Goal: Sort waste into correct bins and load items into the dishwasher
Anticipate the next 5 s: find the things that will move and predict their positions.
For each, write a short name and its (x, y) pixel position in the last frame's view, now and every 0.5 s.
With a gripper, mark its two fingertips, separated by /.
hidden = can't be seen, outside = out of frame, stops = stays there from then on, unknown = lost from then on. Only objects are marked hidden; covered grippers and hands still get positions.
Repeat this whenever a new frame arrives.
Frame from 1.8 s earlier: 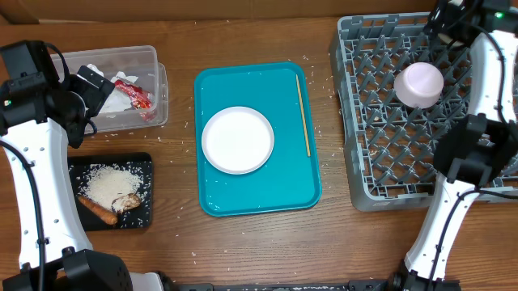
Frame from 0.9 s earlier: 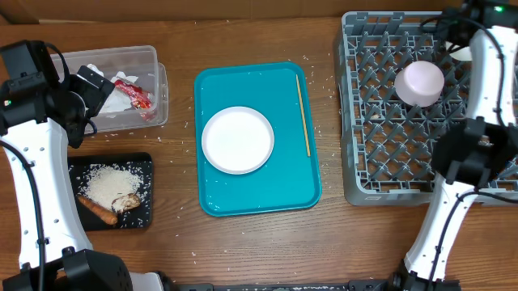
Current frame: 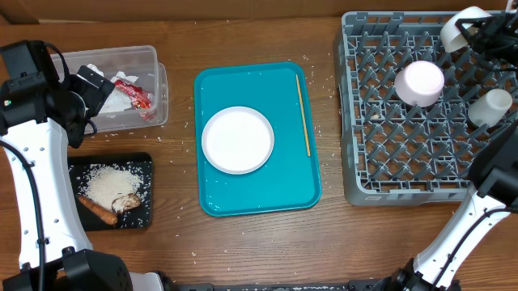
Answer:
white bowl: (465, 29) (471, 34) (474, 49) (480, 59) (480, 59) (480, 59) (478, 61) (475, 66) stops
robot's right gripper: (459, 22)/(459, 22) (470, 28)/(470, 29) (483, 48)/(485, 59) outside outside (487, 26)/(493, 31) (486, 43)/(493, 49) (481, 65)/(483, 66) (462, 7)/(488, 24) (303, 52)/(339, 54) (278, 110)/(299, 107)

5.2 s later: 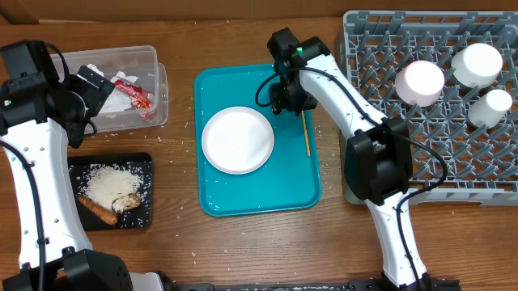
wooden chopstick: (303, 116) (303, 116) (300, 117) (303, 108) (346, 62) (379, 50) (363, 70) (359, 73) stops
pale pink plate: (238, 140) (238, 140) (238, 140) (238, 140) (238, 140) (238, 140) (238, 140) (238, 140) (238, 140) (255, 120) (337, 37)
robot's right gripper: (278, 111)/(299, 108) (283, 115)/(302, 111) (284, 117)/(304, 112) (296, 116)/(297, 116) (370, 42)/(370, 42) (372, 48)/(382, 49) (344, 60)/(364, 64) (260, 102)/(293, 99) (259, 138)/(279, 135) (278, 126)/(278, 126) (399, 37)/(399, 37)

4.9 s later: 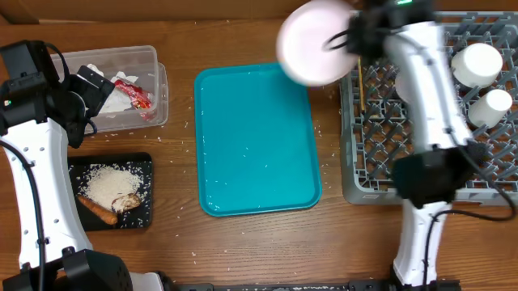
pale pink plate: (319, 42) (411, 18) (408, 27) (401, 40) (400, 46) (402, 46) (403, 46) (394, 51) stops
robot's right gripper: (368, 45)/(368, 45) (451, 29)/(451, 29) (446, 41)/(446, 41) (435, 50)/(435, 50) (414, 54)/(429, 57) (422, 19)/(450, 30) (477, 38)/(477, 38) (421, 45)/(421, 46) (435, 30)/(436, 31) (390, 92)/(391, 92) (352, 145)/(398, 153)

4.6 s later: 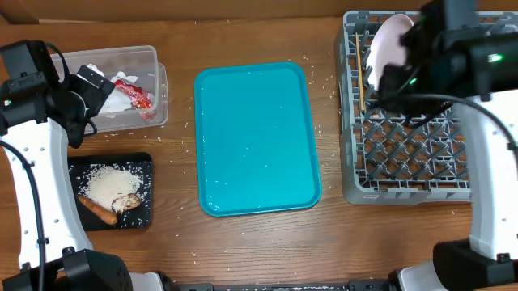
robot's left gripper: (84, 126)/(106, 87) (84, 126)/(106, 87) (84, 126)/(106, 87) (84, 126)/(106, 87) (84, 126)/(106, 87) (84, 126)/(106, 87) (84, 126)/(106, 87) (84, 126)/(106, 87) (84, 126)/(106, 87) (103, 159)/(129, 124) (137, 154)/(170, 139)
robot's right gripper: (377, 107)/(381, 107) (348, 151)/(393, 160) (337, 155)/(380, 165) (333, 128)/(373, 129) (348, 162)/(386, 152) (366, 165)/(407, 157) (380, 162)/(422, 162) stops

